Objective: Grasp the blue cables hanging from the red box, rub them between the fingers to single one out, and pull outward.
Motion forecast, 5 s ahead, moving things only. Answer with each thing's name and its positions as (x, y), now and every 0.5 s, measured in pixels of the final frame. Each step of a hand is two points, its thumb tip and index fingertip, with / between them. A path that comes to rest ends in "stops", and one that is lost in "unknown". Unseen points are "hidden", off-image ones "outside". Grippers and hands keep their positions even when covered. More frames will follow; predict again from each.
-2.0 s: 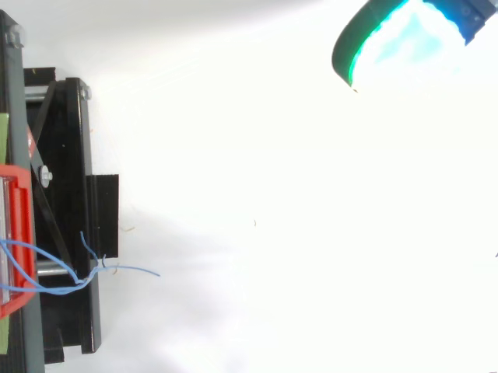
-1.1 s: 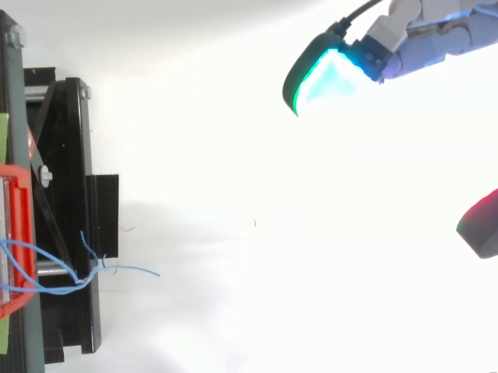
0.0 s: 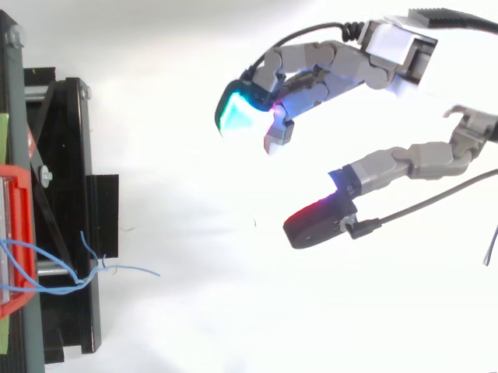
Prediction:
long blue cable: (75, 280) (75, 280) (75, 280) (75, 280) (75, 280) (74, 283) (74, 288) (73, 293) (73, 308) (72, 325) (73, 338)
kinked blue cable: (58, 263) (58, 263) (58, 263) (58, 263) (58, 263) (58, 265) (59, 268) (60, 271) (62, 287) (64, 306) (68, 322)
wavy blue cable: (62, 277) (62, 277) (62, 277) (62, 277) (62, 277) (62, 281) (62, 286) (62, 291) (64, 309) (67, 329) (73, 343)
robot hand: (280, 210)/(238, 146) (238, 231)/(199, 162) (197, 252)/(160, 179) (163, 266)/(129, 195) (134, 282)/(101, 217) (123, 307)/(88, 243) (116, 333)/(80, 269) (109, 358)/(72, 295) (105, 367)/(69, 321) (103, 371)/(68, 347) (103, 371)/(82, 363)

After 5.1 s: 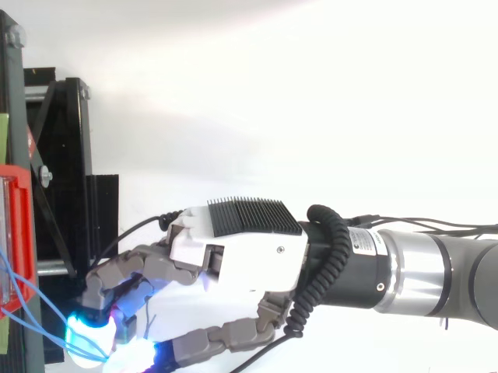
long blue cable: (73, 339) (64, 334) (67, 334) (78, 330) (101, 330) (108, 328) (104, 326) (96, 330) (86, 331) (93, 333) (104, 334)
kinked blue cable: (70, 325) (62, 325) (65, 326) (84, 322) (100, 323) (105, 321) (100, 320) (95, 321) (87, 319) (100, 320) (104, 321)
wavy blue cable: (75, 343) (65, 348) (54, 347) (70, 342) (90, 341) (97, 338) (91, 340) (78, 343) (68, 342) (75, 342) (76, 342)
robot hand: (104, 371)/(89, 364) (111, 371)/(95, 371) (128, 371)/(115, 371) (159, 371)/(151, 371) (169, 371)/(171, 371) (172, 371)/(169, 371) (174, 371)/(159, 371) (168, 371)/(153, 371) (167, 371)/(148, 371) (181, 371)/(165, 371) (186, 371)/(170, 371)

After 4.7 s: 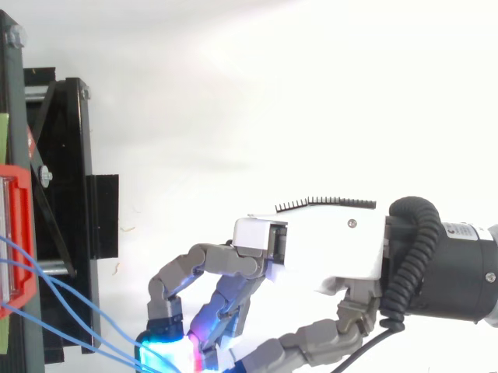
long blue cable: (97, 333) (109, 336) (109, 337) (112, 338) (115, 338) (118, 339) (118, 339) (123, 339) (132, 336) (140, 334) (142, 332)
wavy blue cable: (78, 342) (75, 342) (70, 343) (67, 343) (65, 342) (62, 342) (64, 342) (65, 343) (65, 343) (67, 342) (74, 341)
robot hand: (177, 371)/(170, 371) (191, 371)/(170, 371) (177, 371)/(170, 371) (180, 371)/(170, 371) (182, 371)/(170, 371) (184, 371)/(170, 371) (193, 371)/(167, 371) (174, 371)/(168, 371) (186, 371)/(168, 371) (194, 371)/(168, 371) (182, 371)/(169, 371)

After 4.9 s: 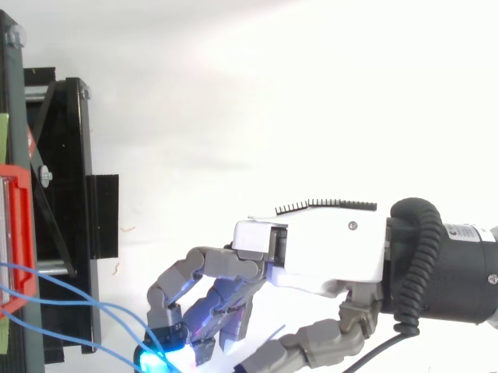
long blue cable: (142, 333) (142, 329) (143, 332) (141, 334) (137, 333) (134, 332) (136, 332) (137, 331) (147, 336) (152, 337) (156, 336)
kinked blue cable: (100, 311) (98, 314) (94, 317) (94, 319) (97, 320) (98, 321) (90, 323) (82, 325) (81, 324) (82, 324) (88, 328)
wavy blue cable: (75, 340) (71, 341) (68, 342) (67, 342) (66, 342) (65, 342) (65, 342) (64, 342) (61, 343) (62, 343) (69, 307)
robot hand: (184, 371)/(170, 371) (174, 371)/(167, 371) (183, 371)/(166, 371) (185, 371)/(162, 371) (175, 371)/(158, 371) (166, 371)/(154, 371) (162, 371)/(155, 371) (159, 371)/(156, 371) (173, 371)/(165, 371) (170, 371)/(172, 371) (187, 371)/(180, 371)

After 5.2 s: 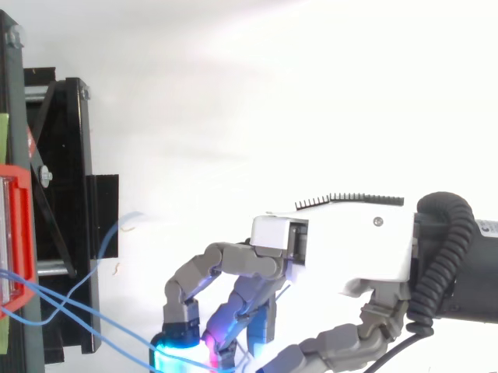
long blue cable: (159, 336) (159, 334) (159, 335) (159, 336) (161, 336) (159, 338) (159, 337) (160, 337) (167, 342) stops
kinked blue cable: (92, 329) (93, 326) (89, 326) (85, 326) (80, 326) (75, 323) (75, 324) (78, 325) (78, 329) (76, 326) (77, 325)
wavy blue cable: (73, 283) (72, 328) (77, 325) (83, 318) (86, 302) (73, 312) (84, 309) (71, 305) (73, 307) (84, 307) (84, 307)
robot hand: (199, 371)/(184, 371) (176, 371)/(188, 371) (180, 371)/(187, 371) (183, 371)/(187, 371) (188, 371)/(189, 371) (212, 371)/(186, 371) (187, 371)/(188, 371) (194, 371)/(195, 371) (231, 371)/(214, 371) (228, 371)/(216, 371) (227, 371)/(215, 371)

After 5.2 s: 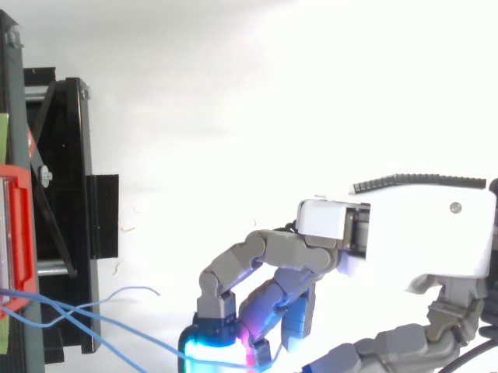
long blue cable: (170, 340) (170, 340) (171, 340) (172, 341) (173, 342) (174, 344) (176, 336) (177, 320) (176, 303) (176, 287) (177, 276)
kinked blue cable: (78, 326) (79, 328) (81, 329) (79, 330) (78, 324) (81, 290) (86, 279) (92, 284) stops
robot hand: (233, 371)/(216, 371) (234, 371)/(218, 371) (228, 371)/(221, 371) (244, 371)/(223, 371) (248, 371)/(225, 371) (244, 371)/(232, 371) (227, 371)/(228, 371) (206, 371)/(220, 371) (205, 357)/(223, 361) (211, 333)/(230, 328) (224, 318)/(242, 312)

